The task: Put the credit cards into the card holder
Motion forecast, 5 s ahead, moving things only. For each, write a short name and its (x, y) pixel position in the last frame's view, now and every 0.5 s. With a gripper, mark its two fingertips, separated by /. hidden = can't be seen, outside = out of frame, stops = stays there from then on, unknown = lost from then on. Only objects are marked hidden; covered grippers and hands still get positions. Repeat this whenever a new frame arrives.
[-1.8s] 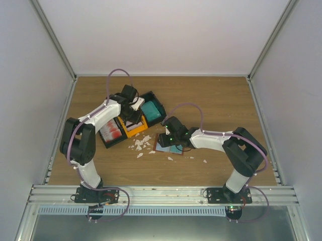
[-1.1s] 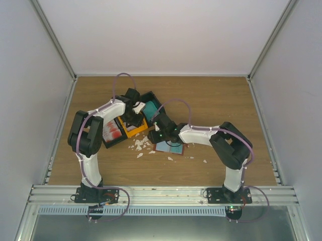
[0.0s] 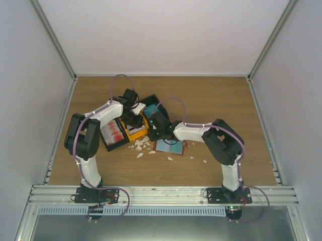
white credit card with black stripe: (135, 126) (135, 126) (135, 126) (135, 126) (135, 126) (135, 126) (136, 126) (136, 125) (135, 123) (139, 114) (154, 106)
robot's left gripper: (136, 124)/(142, 126) (137, 126)/(142, 128) (138, 128)/(141, 129) (138, 128)/(142, 129) (139, 128)/(142, 129) (140, 129)/(142, 130) (138, 130)/(144, 131) (138, 130)/(143, 132) (138, 127)/(138, 127) (133, 115)/(134, 115) (149, 105)/(149, 105)
robot's right gripper: (148, 135)/(155, 133) (148, 134)/(155, 132) (148, 134)/(155, 132) (149, 134)/(155, 132) (149, 134)/(155, 132) (149, 134)/(156, 132) (149, 134)/(156, 132) (149, 134)/(156, 132) (149, 134)/(156, 132) (148, 118)/(157, 115) (156, 115)/(163, 113)

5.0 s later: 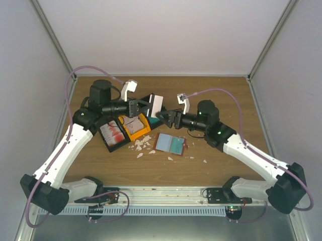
white credit card with black stripe: (155, 106) (160, 118) (166, 126) (176, 141) (178, 147) (174, 144) (176, 145) (177, 145) (177, 145) (174, 146) (172, 145)
robot's left gripper: (150, 105)/(151, 105) (154, 116)/(154, 116) (159, 125)/(161, 124) (154, 135)/(161, 135) (153, 137)/(162, 138) (154, 136)/(162, 137) (153, 138)/(161, 139) (151, 139)/(160, 140) (152, 140)/(161, 141) stops
robot's right gripper: (157, 115)/(163, 113) (163, 124)/(163, 123) (164, 126)/(164, 126) (174, 140)/(174, 140) (177, 147)/(177, 147) (173, 143)/(174, 143) (172, 142)/(175, 143) (175, 143)/(177, 144) (177, 145)/(177, 145) (174, 145)/(174, 145) (172, 145)/(172, 145)

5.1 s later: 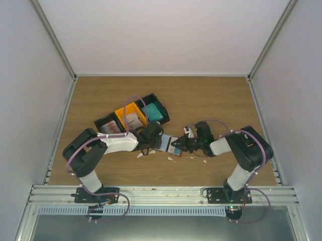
brown card holder with clear sleeves: (169, 145) (169, 145) (169, 145) (169, 145) (172, 146) (175, 147) stops
robot's left gripper: (154, 141)/(159, 141) (154, 141)/(159, 141) (154, 141)/(159, 142) (154, 141)/(159, 142) (157, 143)/(162, 144) (158, 146)/(164, 147) (160, 147)/(164, 148) stops
robot's right gripper: (172, 144)/(172, 144) (170, 143)/(170, 143) (168, 143)/(168, 143) (166, 142)/(167, 143) (169, 140)/(174, 142) (175, 142)/(179, 144) (174, 144)/(177, 145) (173, 143)/(177, 145) (176, 146)/(179, 146) (174, 149)/(176, 149) (176, 147)/(179, 147)

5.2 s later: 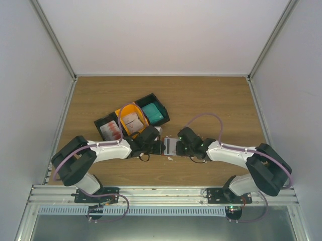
white credit card with black stripe: (172, 146) (172, 146) (172, 146) (173, 146) (173, 146) hidden (184, 147) stops
robot's left gripper: (161, 147)/(165, 148) (162, 147)/(167, 147) (163, 148)/(168, 148) (165, 150)/(169, 150) (168, 149)/(172, 149) (177, 145)/(184, 147) (175, 133)/(184, 136) (148, 121)/(165, 127) (127, 115)/(145, 118) (130, 123)/(142, 125) (133, 121)/(139, 123)
robot's right gripper: (177, 148)/(180, 148) (175, 149)/(179, 149) (177, 149)/(178, 148) (176, 148)/(177, 148) (177, 147)/(180, 146) (189, 136)/(195, 136) (192, 136)/(198, 137) (181, 141)/(190, 141) (165, 140)/(174, 139) (154, 137)/(162, 136) (150, 136)/(157, 135)

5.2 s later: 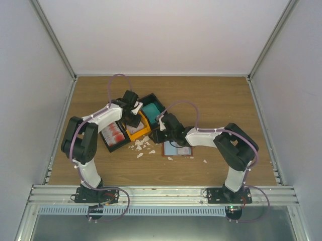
robot's left gripper: (131, 122)/(138, 124) (132, 121)/(139, 124) (134, 123)/(139, 124) (137, 124)/(141, 125) (134, 124)/(141, 126) (135, 124)/(139, 126) (136, 124)/(140, 125) (140, 126)/(144, 127) (139, 128)/(144, 130) (137, 127)/(145, 129) (138, 129)/(142, 130)

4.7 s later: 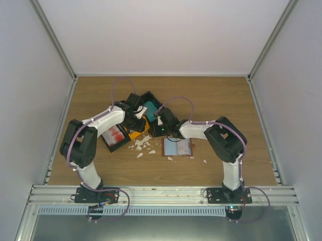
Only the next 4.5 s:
white credit card with pink pattern: (135, 126) (135, 124) (137, 122) (146, 106) (158, 106) (162, 109) (170, 123) (178, 138) (182, 146) (180, 147)
robot's left gripper: (137, 128)/(144, 130) (139, 127)/(140, 128) (135, 123)/(136, 123) (144, 105)/(145, 105) (157, 106)/(157, 106) (160, 109)/(160, 109) (153, 116)/(160, 116) (154, 138)/(164, 137) (158, 146)/(165, 145) (159, 147)/(164, 147)
robot's right gripper: (149, 131)/(156, 130) (149, 131)/(156, 130) (152, 127)/(160, 126) (164, 117)/(171, 115) (165, 115)/(167, 113) (165, 114)/(165, 113) (170, 117)/(170, 117) (183, 145)/(184, 145) (182, 148)/(183, 148) (181, 149)/(181, 149)

